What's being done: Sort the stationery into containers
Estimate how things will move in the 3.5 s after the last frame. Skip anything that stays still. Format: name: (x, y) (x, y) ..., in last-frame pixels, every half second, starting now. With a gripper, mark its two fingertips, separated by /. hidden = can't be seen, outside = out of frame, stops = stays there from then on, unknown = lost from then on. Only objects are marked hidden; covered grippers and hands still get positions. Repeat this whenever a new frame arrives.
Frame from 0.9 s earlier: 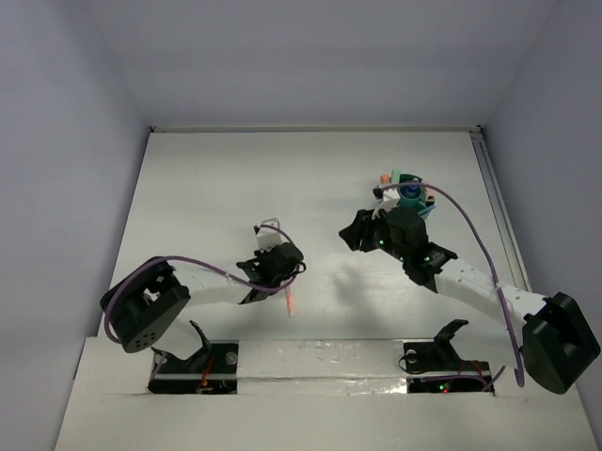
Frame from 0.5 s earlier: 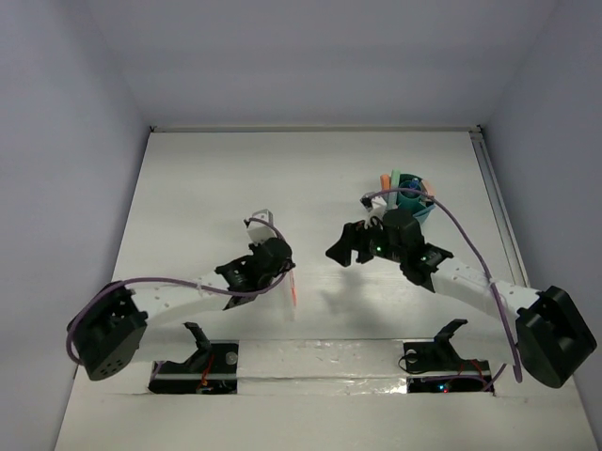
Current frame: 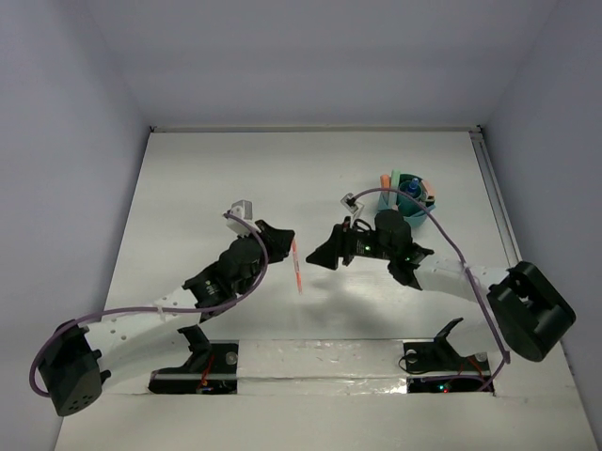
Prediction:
orange pen: (297, 266) (301, 271) (300, 252) (369, 192) (414, 185) hidden hidden (421, 211)
robot's left gripper: (289, 230)/(292, 230) (295, 234)/(298, 234) (287, 235)/(302, 234) (271, 229)/(296, 228) (266, 236)/(291, 236) (267, 239)/(293, 239) (268, 239)/(293, 240) (261, 230)/(288, 230)
robot's right gripper: (306, 259)/(313, 252) (296, 260)/(300, 255) (294, 244)/(294, 244) (355, 178)/(356, 178) (433, 175)/(434, 176) (429, 178)/(430, 178) (418, 185)/(433, 192) (424, 170)/(440, 177)

